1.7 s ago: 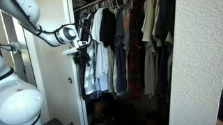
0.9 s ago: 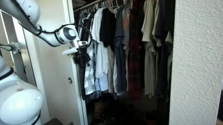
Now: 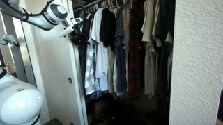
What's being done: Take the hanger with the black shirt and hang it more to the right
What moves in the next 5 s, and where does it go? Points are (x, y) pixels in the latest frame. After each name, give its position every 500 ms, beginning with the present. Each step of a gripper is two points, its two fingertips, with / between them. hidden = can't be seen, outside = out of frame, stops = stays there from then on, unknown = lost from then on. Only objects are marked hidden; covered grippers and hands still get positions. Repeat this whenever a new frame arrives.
gripper: (90, 45)/(82, 48) (93, 26)/(86, 31) (96, 12)/(90, 18) (102, 3)/(95, 10) (107, 1)/(100, 7) (109, 3)/(102, 9) (111, 6)/(104, 11) (112, 6)/(105, 11) (111, 8)/(108, 11) (111, 12)/(110, 12) (111, 13)/(110, 13)

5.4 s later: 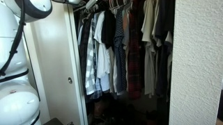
black shirt on white hanger: (111, 44) (111, 43) (111, 42) (110, 41) (110, 41) (110, 40) (110, 40) (110, 40) stops
gripper: (111, 13)/(110, 13) (110, 11)/(110, 12) (110, 9)/(110, 10) (110, 8)/(109, 8) (109, 7)/(108, 7) (109, 7)/(108, 7) (109, 7)/(108, 8) (108, 7)/(107, 8) (107, 6)/(107, 7) (106, 4)/(106, 5) (105, 5)/(104, 5)

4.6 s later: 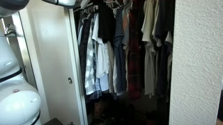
black shirt on white hanger: (109, 39) (108, 39) (107, 39) (105, 39) (102, 39) (101, 40) (99, 40) (98, 41) (96, 41) (92, 40) (88, 39)
gripper: (106, 5)/(105, 5) (104, 4)/(104, 5) (102, 4)/(101, 5) (97, 3)/(96, 4) (91, 4)/(91, 4) (84, 5)/(83, 6) (82, 7)/(81, 7) (82, 7)/(81, 7) (82, 6)/(81, 7) outside outside

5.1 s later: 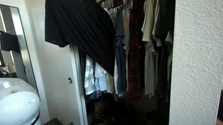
black shirt on white hanger: (86, 39) (75, 41) (59, 49) (67, 51) (75, 54) (83, 53) (89, 50) (96, 46) (99, 45) (103, 43) (108, 43)

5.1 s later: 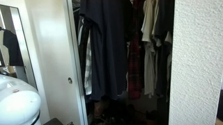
black shirt on white hanger: (108, 43) (112, 42) (118, 41) (122, 40) (125, 39) (127, 39) (129, 38) (130, 38) (131, 37) (132, 37) (133, 37)

